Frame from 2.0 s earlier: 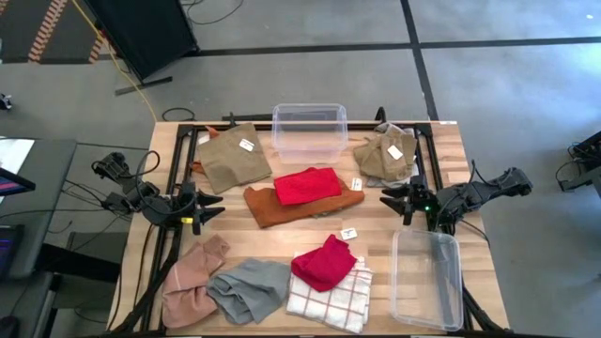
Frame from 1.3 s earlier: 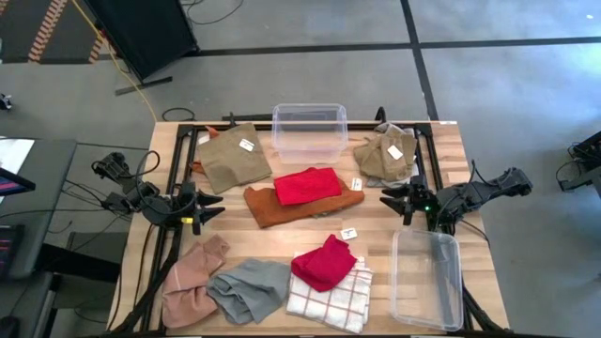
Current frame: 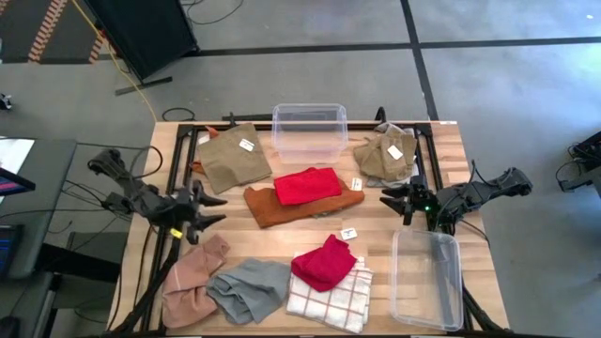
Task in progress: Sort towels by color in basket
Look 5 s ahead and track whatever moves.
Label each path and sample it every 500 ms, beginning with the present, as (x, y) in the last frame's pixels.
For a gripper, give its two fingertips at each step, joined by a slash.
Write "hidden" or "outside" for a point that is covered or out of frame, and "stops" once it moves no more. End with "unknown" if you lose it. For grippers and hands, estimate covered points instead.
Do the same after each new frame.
robot's left gripper: (227, 204)/(227, 216) (234, 211)/(234, 223) (236, 214)/(235, 227) (245, 217)/(246, 230) (260, 222)/(259, 236) (269, 223)/(269, 236) (275, 208)/(275, 221) (274, 208)/(274, 221) (276, 201)/(277, 212) stops
robot's right gripper: (379, 198)/(382, 190) (379, 198)/(382, 190) (379, 197)/(382, 190) (383, 185)/(383, 179) (384, 200)/(380, 192) (387, 201)/(381, 192) (366, 210)/(363, 196) (322, 212)/(323, 197) (296, 215)/(298, 201) (287, 206)/(288, 193) (291, 193)/(293, 182)

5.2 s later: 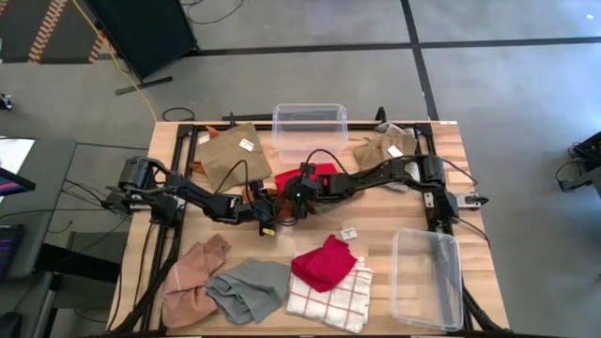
robot's right gripper: (291, 190)/(292, 183) (290, 187)/(290, 186) (293, 183)/(293, 182) (293, 181)/(294, 179) (288, 186)/(289, 183) (286, 195)/(287, 189) (279, 197)/(282, 186) (285, 198)/(287, 186) (282, 193)/(287, 176) (278, 200)/(282, 182) (278, 189)/(282, 178)

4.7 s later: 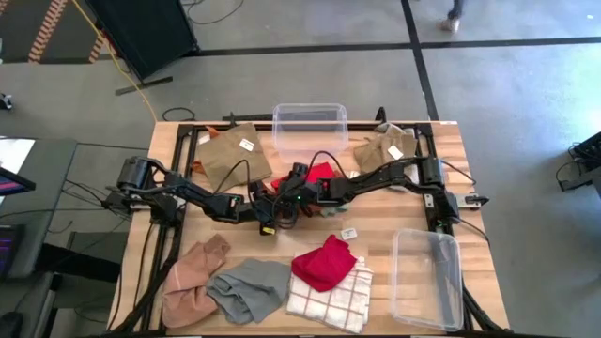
red towel: (304, 178) (303, 178) (301, 177) (302, 176) (305, 174) (311, 178) (349, 203) (399, 227) (411, 242) (415, 250) (416, 253)
robot's right gripper: (277, 194)/(282, 179) (279, 186)/(281, 179) (278, 177)/(278, 176) (294, 164)/(295, 163) (303, 154)/(303, 153) (312, 160)/(312, 159) (353, 190)/(353, 189) (404, 219)/(404, 218) (424, 245)/(424, 244) (407, 278)/(408, 277) (397, 289)/(397, 288)

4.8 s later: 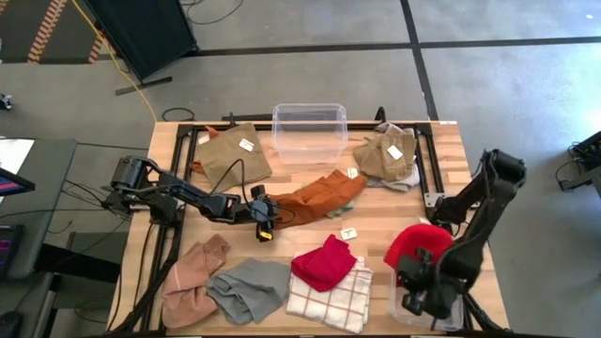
red towel: (419, 250) (413, 258) (406, 266) (405, 273) stops
robot's left gripper: (280, 207)/(282, 218) (280, 207)/(282, 218) (280, 207)/(282, 218) (280, 205)/(282, 216) (288, 203)/(289, 215) (292, 204)/(292, 216) (294, 204)/(294, 216) (300, 196)/(299, 208) (312, 202)/(309, 213) (314, 207)/(314, 208) (313, 206)/(312, 206)
robot's right gripper: (399, 286)/(399, 285) (395, 290)/(396, 288) (396, 293)/(398, 286) (399, 287)/(402, 278) (398, 287)/(399, 277) (390, 283)/(389, 272) (368, 268)/(367, 256) (351, 259)/(351, 247) (350, 261)/(349, 249) (350, 259)/(349, 246) (344, 242)/(345, 228)

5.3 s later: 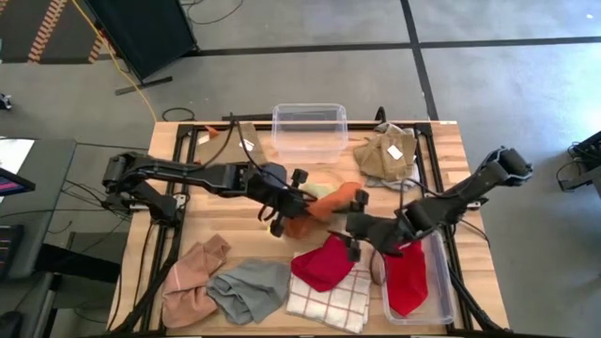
rust orange towel: (317, 209) (313, 223) (315, 224) (316, 223) (317, 224) (320, 219) (357, 238) (399, 263) (390, 277) (398, 278) (399, 279)
robot's left gripper: (314, 214)/(314, 214) (320, 217)/(319, 217) (325, 214)/(325, 214) (327, 220)/(327, 221) (319, 232)/(319, 232) (314, 235)/(308, 246) (299, 234)/(291, 249) (293, 237)/(285, 250) stops
robot's right gripper: (326, 230)/(330, 211) (312, 227)/(316, 202) (300, 230)/(303, 206) (298, 220)/(301, 204) (300, 213)/(300, 212) (314, 209)/(314, 209) (352, 232)/(352, 231) (392, 259)/(392, 258) (394, 276)/(394, 275) (407, 275)/(407, 275) (396, 275)/(397, 274)

